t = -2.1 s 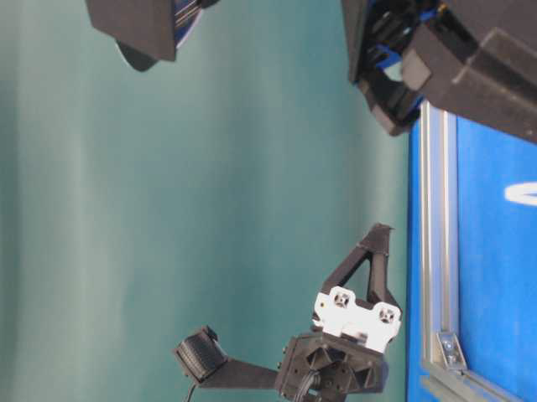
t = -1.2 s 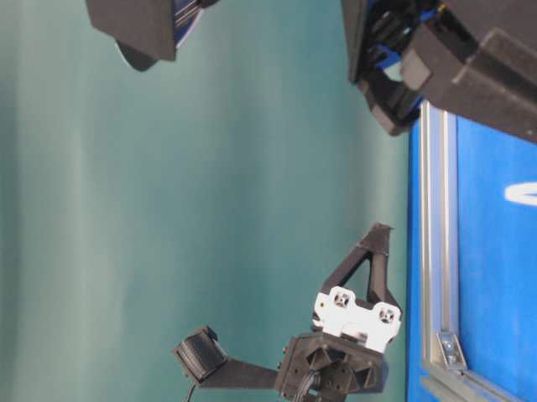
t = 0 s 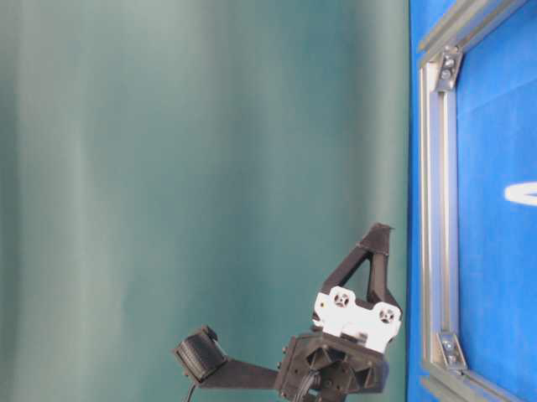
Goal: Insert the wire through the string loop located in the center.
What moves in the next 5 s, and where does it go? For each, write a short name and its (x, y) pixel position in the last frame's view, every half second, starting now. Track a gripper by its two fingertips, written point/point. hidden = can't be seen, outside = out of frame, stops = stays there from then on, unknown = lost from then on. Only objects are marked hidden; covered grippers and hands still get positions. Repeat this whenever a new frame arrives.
black USB cable: hidden (531, 111) (519, 127) (519, 127) (519, 127) (519, 127) (519, 127) (532, 146) (531, 224) (529, 234) (529, 234)
left gripper: (387, 225)/(383, 225) (388, 225)/(384, 225) (388, 225)/(384, 225) (388, 225)/(384, 225) (388, 225)/(384, 225) (388, 225)/(384, 225) (388, 225)/(384, 225) (388, 225)/(384, 225) (388, 225)/(384, 225) (394, 233)/(391, 233) (433, 253)/(428, 251)
right gripper: outside (527, 51)/(535, 48) (506, 65)/(518, 60) (506, 65)/(518, 60) (506, 65)/(518, 60) (506, 65)/(518, 60) (506, 65)/(518, 60) (529, 89)/(535, 85) (526, 168)/(535, 165) (522, 185)/(534, 183) (522, 185)/(534, 183)

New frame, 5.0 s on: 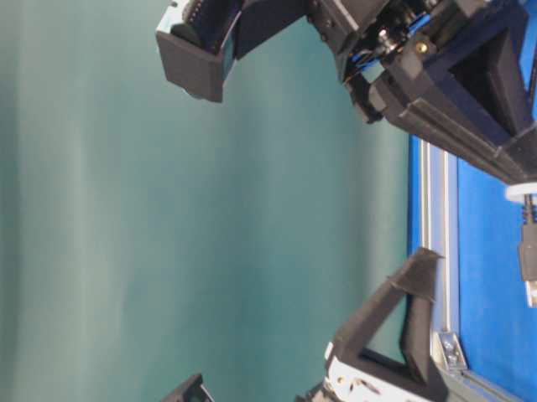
black USB cable: (529, 234) (529, 234) (529, 234) (529, 234) (529, 234) (529, 234) (527, 233) (527, 233) (529, 235) (529, 257) (520, 307)
left gripper: (434, 254)/(429, 251) (459, 259)/(452, 255) (479, 261)/(447, 255) (527, 264)/(500, 251) (535, 263)/(527, 243) (535, 263)/(527, 243) (535, 250)/(526, 237) (535, 252)/(528, 240) (535, 257)/(530, 246) (535, 269)/(535, 259) outside
right gripper: (522, 185)/(534, 183) (522, 185)/(534, 183) (522, 185)/(534, 183) (522, 185)/(534, 183) (522, 185)/(534, 183) (522, 185)/(534, 183) (520, 186)/(532, 183) (515, 185)/(535, 167) (513, 184)/(535, 153) (515, 181)/(535, 147) (515, 181)/(535, 148)

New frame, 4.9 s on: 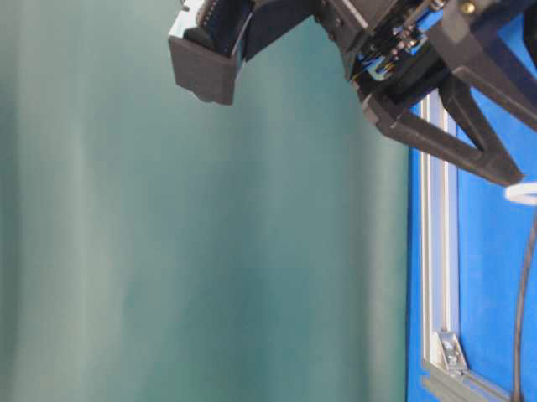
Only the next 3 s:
right gripper: (515, 181)/(535, 147) (515, 182)/(535, 148) (515, 182)/(535, 149) (505, 184)/(535, 153) (446, 177)/(488, 145) (375, 162)/(415, 129) (377, 161)/(419, 127)

